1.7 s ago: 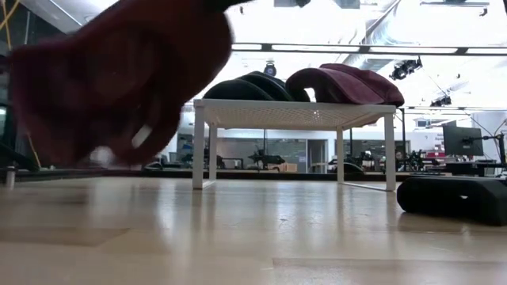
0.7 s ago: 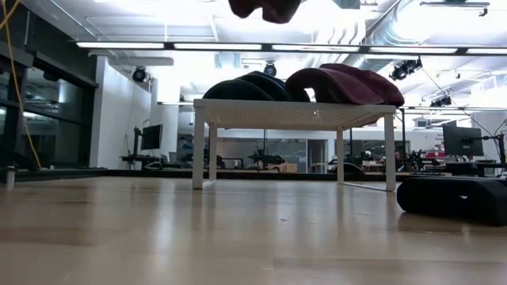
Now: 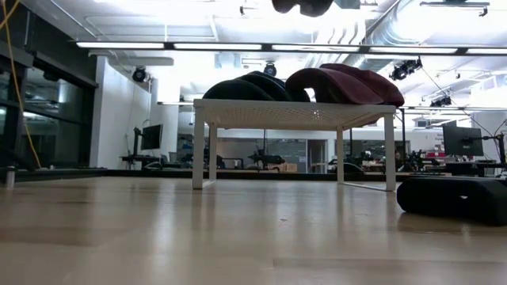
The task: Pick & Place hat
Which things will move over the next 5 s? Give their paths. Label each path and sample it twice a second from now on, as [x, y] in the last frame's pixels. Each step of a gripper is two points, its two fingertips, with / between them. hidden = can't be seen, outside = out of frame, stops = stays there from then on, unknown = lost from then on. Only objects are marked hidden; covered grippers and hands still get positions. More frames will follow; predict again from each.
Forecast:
maroon baseball cap: [303, 3] [312, 7] [322, 11] [336, 36] [353, 51] [336, 38] [293, 16] [260, 1] hidden [260, 11] [268, 18]
robot's left gripper: outside outside outside outside [152, 12]/[152, 12] [150, 20]/[150, 20] [149, 19]/[149, 19] [148, 18]/[148, 18] [143, 9]/[143, 9] outside outside
robot's right gripper: outside outside outside [367, 3]/[367, 3] [381, 30]/[382, 30] [364, 11]/[364, 11] outside outside outside outside outside

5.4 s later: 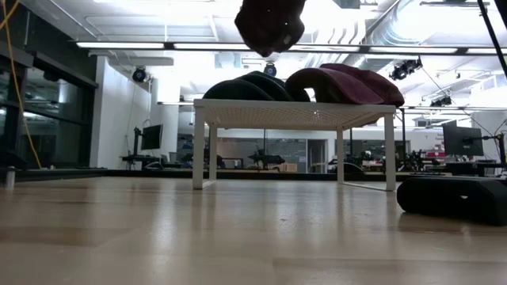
maroon baseball cap: [270, 20] [252, 13] [241, 11] [234, 9] [233, 8] [229, 7] [220, 5] hidden hidden hidden hidden

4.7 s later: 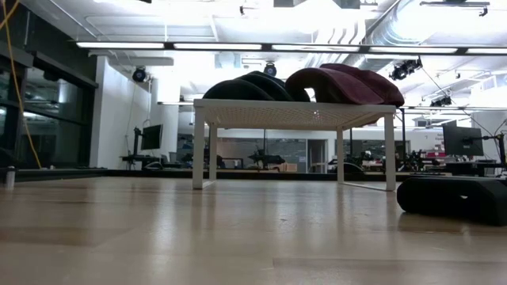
robot's right gripper: outside outside outside/[230, 7] outside/[233, 3] outside outside outside outside outside outside outside

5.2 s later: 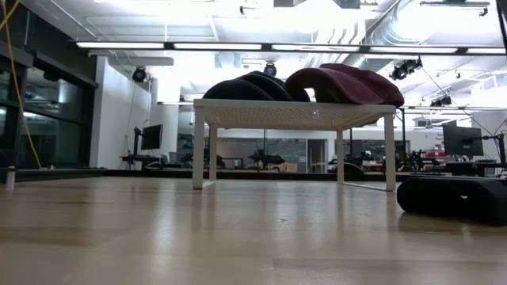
maroon baseball cap: hidden hidden hidden hidden hidden hidden hidden hidden [282, 2] hidden [371, 2]

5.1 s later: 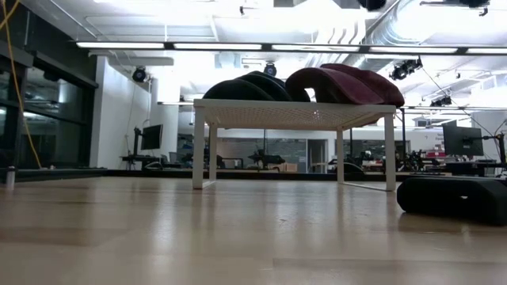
maroon baseball cap: [371, 2] [353, 16] [353, 31] [350, 36] [349, 39] stops
robot's left gripper: outside outside outside outside outside [293, 9]/[294, 5] [301, 8]/[301, 5] [301, 21]/[301, 24] [301, 19]/[301, 27] [311, 32]/[312, 45] [310, 27]/[311, 36]
robot's right gripper: outside outside [351, 0]/[351, 0] [346, 7]/[346, 8] [342, 18]/[342, 18] [341, 20]/[341, 21] [341, 20]/[341, 21] [341, 20]/[341, 21] [342, 19]/[341, 20] [342, 17]/[342, 17] [343, 14]/[342, 16]

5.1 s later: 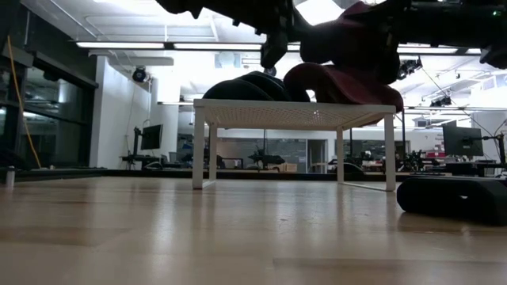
maroon baseball cap: [346, 40] [345, 44] [345, 34] [336, 33] [335, 28] [347, 31] [351, 41] [350, 49] [347, 52] [344, 56] [341, 61]
robot's left gripper: [309, 27]/[310, 33] [305, 27]/[305, 28] [302, 13]/[302, 14] outside outside outside [312, 14]/[312, 14] [310, 19]/[310, 19] [310, 16]/[310, 17] [309, 17]/[309, 26] [308, 26]/[307, 35]
robot's right gripper: [342, 14]/[342, 16] [344, 9]/[342, 15] outside/[350, 3] outside outside outside outside [339, 11]/[339, 11] [324, 36]/[324, 36] [325, 50]/[325, 50] [326, 55]/[326, 55]

